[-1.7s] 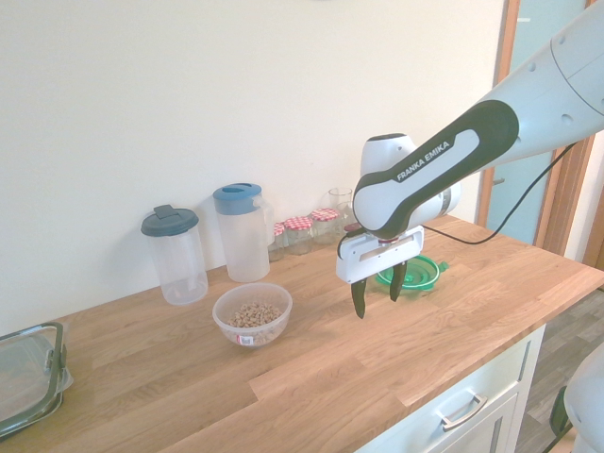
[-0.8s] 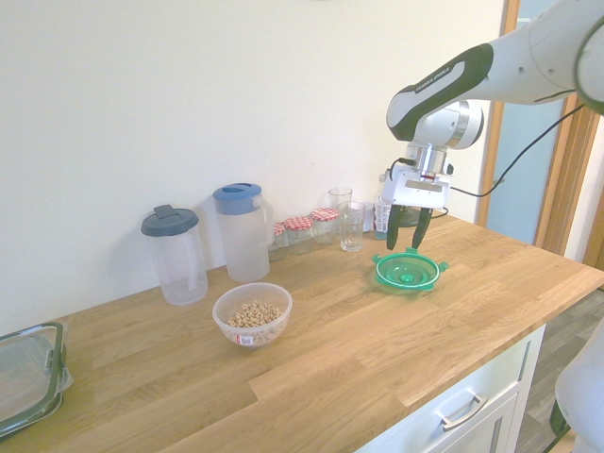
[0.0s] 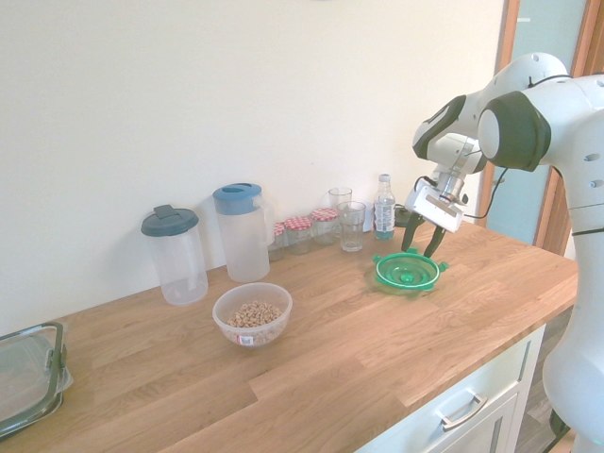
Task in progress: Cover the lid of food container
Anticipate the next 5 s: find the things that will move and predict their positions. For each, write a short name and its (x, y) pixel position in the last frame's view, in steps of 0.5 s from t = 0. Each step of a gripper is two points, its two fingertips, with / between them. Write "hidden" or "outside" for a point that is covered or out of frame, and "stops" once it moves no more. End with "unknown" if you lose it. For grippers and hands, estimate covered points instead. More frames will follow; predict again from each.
green round container lid: (408, 271) (408, 271) (408, 271) (406, 272) (401, 275) (392, 278) (386, 279) (378, 267) (367, 247) (356, 226) (358, 224)
robot gripper: (404, 251)/(426, 259) (400, 254)/(421, 262) (402, 257)/(420, 266) (403, 262)/(419, 268) (402, 268)/(416, 269) (397, 276)/(408, 271) (393, 278)/(403, 273) (385, 265)/(393, 259) (374, 240)/(380, 235) (362, 215)/(366, 210) (355, 213)/(361, 206)

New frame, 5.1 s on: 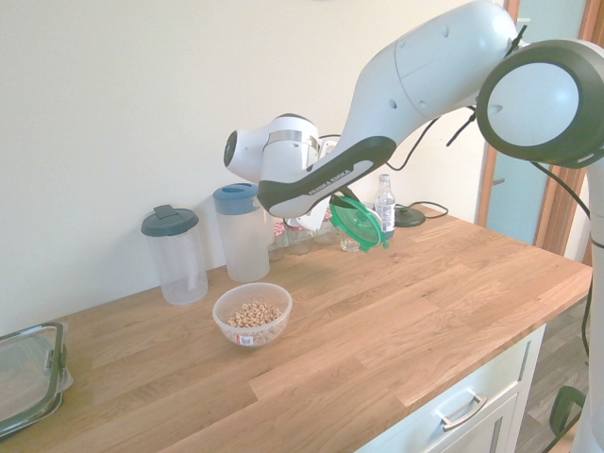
green round container lid: (359, 224) (345, 217) (306, 236) (269, 261) (259, 268) (258, 271) (260, 279) (261, 284) (259, 289) (255, 294) (249, 302)
robot gripper: (353, 213)/(360, 206) (335, 213)/(341, 205) (292, 230)/(298, 222) (249, 257)/(255, 248) (236, 264)/(242, 256) (236, 267)/(242, 258) (237, 276)/(242, 268) (236, 281)/(242, 272) (233, 290)/(239, 279) (232, 307)/(239, 280) (220, 325)/(234, 285)

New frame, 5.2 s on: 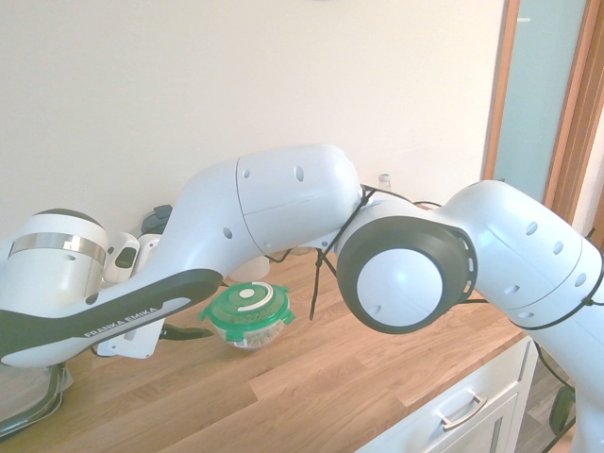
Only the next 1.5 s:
robot gripper: (213, 333)/(231, 288) (186, 310)/(216, 272) (223, 285)/(254, 263) (277, 262)/(305, 247)

